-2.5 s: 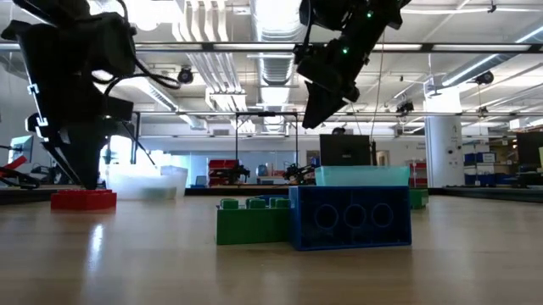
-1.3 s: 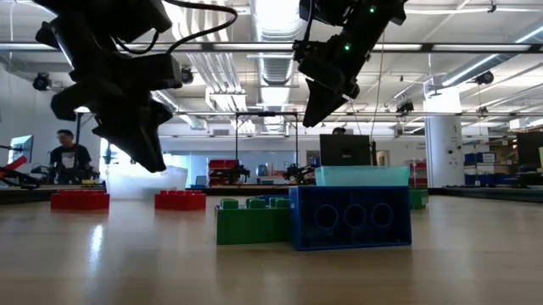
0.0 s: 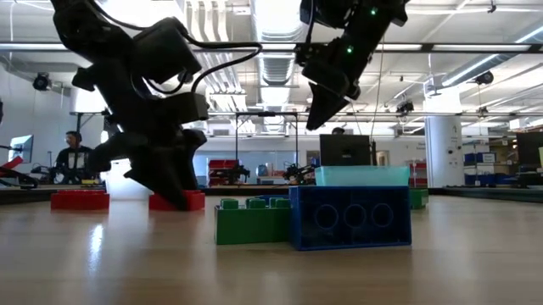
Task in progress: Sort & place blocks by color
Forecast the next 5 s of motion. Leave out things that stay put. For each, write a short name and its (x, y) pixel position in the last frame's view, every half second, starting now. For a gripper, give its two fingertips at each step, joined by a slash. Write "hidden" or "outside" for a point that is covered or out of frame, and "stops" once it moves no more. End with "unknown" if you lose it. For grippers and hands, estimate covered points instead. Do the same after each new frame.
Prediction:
red brick: (176, 200) (195, 136) (214, 72) (233, 8) hidden hidden hidden hidden hidden hidden hidden
robot's left gripper: (192, 201)/(183, 206) (251, 125)/(248, 123) (259, 61)/(256, 51) outside outside outside outside outside stops
robot's right gripper: (310, 128)/(314, 128) (279, 120)/(279, 117) (273, 70)/(272, 67) outside outside outside outside outside outside outside outside

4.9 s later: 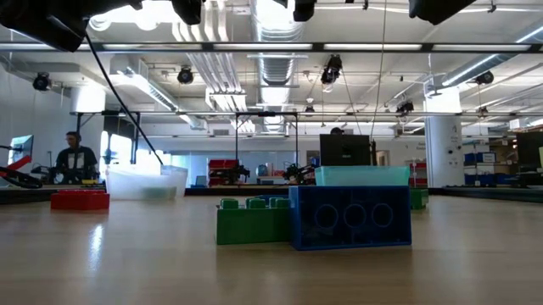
red brick: hidden (237, 2) (297, 77) hidden hidden hidden hidden hidden hidden hidden hidden
red brick: (80, 200) (80, 200) (80, 200) (80, 200) (80, 200) (80, 200) (80, 200) (80, 200) (80, 200) (80, 200) (98, 192)
robot's left gripper: outside outside outside outside outside (211, 3)/outside (178, 114)/(179, 106) (88, 157)/(53, 154) (88, 184)/(52, 196) (88, 191)/(50, 207) (81, 195)/(57, 205)
robot's right gripper: outside outside (289, 90)/(297, 89) (340, 150)/(348, 149) (344, 163)/(357, 162) (326, 145)/(341, 147) (310, 95)/(322, 99) (311, 85)/(322, 91) stops

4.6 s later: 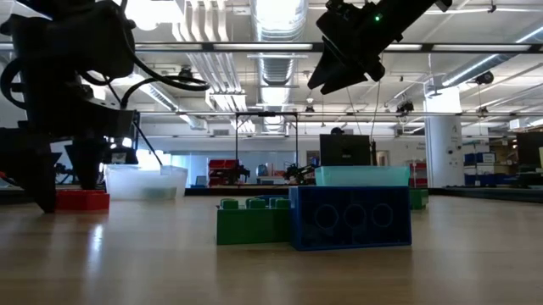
red brick: (80, 200) (103, 190) (161, 144) (239, 57) (260, 13) (264, 9) (271, 13) (273, 14) (275, 14) (316, 63) (352, 116)
robot's left gripper: (87, 191)/(51, 207) (79, 196)/(59, 204) (170, 153)/(165, 156) (242, 59)/(242, 54) (261, 28)/(264, 20) (262, 21)/(266, 13) (272, 23)/(277, 14) (271, 24)/(277, 14) (269, 29)/(278, 13) (252, 41)/(264, 28) (240, 42)/(252, 37)
robot's right gripper: (310, 86)/(322, 92) (311, 87)/(322, 92) (305, 84)/(312, 88) (289, 22)/(291, 31) outside/(278, 8) outside/(275, 4) outside/(267, 4) outside outside (294, 49)/(300, 52) (344, 112)/(351, 110)

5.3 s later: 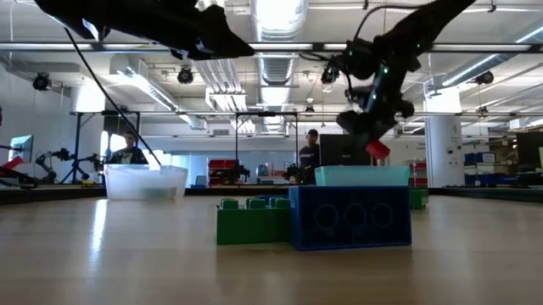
green brick: (411, 199) (411, 199) (411, 199) (411, 199) (411, 199) (411, 199) (411, 199) (414, 199) (367, 179) (301, 123) (245, 70)
robot's left gripper: (236, 54)/(249, 53) (233, 65)/(247, 66) (235, 75)/(248, 73) (242, 79)/(251, 71) (244, 67)/(250, 55) (244, 66)/(250, 54) (244, 65)/(250, 54) (244, 65)/(250, 54) (244, 65)/(250, 54) (245, 62)/(246, 48) (243, 58)/(245, 42)
robot's right gripper: (362, 142)/(369, 140) (362, 166)/(373, 161) (352, 140)/(363, 137) (339, 107)/(341, 112) (360, 108)/(350, 109) (414, 154)/(387, 152) (427, 174)/(396, 174) (434, 199)/(403, 197) (398, 196)/(385, 194) (267, 122)/(269, 123) (239, 74)/(241, 80)

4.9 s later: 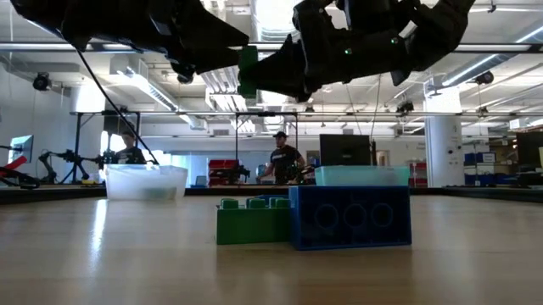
green brick: (248, 72) (237, 66) (237, 71) (232, 81) (202, 115) (163, 151) (157, 172) (154, 191) stops
blue brick: (290, 211) (290, 211) (290, 211) (290, 211) (290, 211) (290, 211) (290, 211) (290, 211) (290, 211) (295, 210) (306, 207)
robot's left gripper: (244, 58)/(245, 42) (254, 58)/(257, 46) (255, 55)/(256, 50) (247, 66)/(252, 63) (207, 104)/(215, 106) (166, 150)/(174, 153) (156, 154)/(169, 158) (173, 138)/(187, 141) (212, 76)/(220, 71) (212, 45)/(216, 33) (213, 39)/(217, 28)
robot's right gripper: (242, 78)/(244, 83) (230, 66)/(232, 72) (230, 78)/(232, 83) (232, 85)/(240, 93) (262, 96)/(273, 101) (271, 94)/(281, 100) (272, 97)/(282, 102) (272, 98)/(281, 111) (286, 78)/(294, 104) (317, 85)/(320, 103) (292, 164)/(299, 165)

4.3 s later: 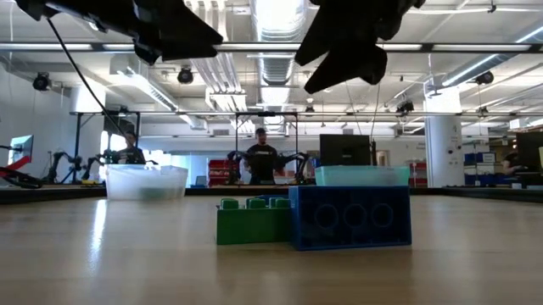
blue brick: (290, 211) (301, 208) (312, 206) (311, 205) (361, 164) (411, 123) (462, 82) (541, 79) hidden hidden hidden
robot's left gripper: (214, 52)/(219, 42) (212, 41)/(217, 30) (213, 37)/(217, 27) stops
robot's right gripper: (298, 62)/(306, 88) (305, 133)/(309, 140) (296, 206)/(302, 197) (293, 196)/(299, 187) (300, 197)/(304, 192) (307, 175)/(308, 174) (429, 86)/(429, 87) outside outside outside outside

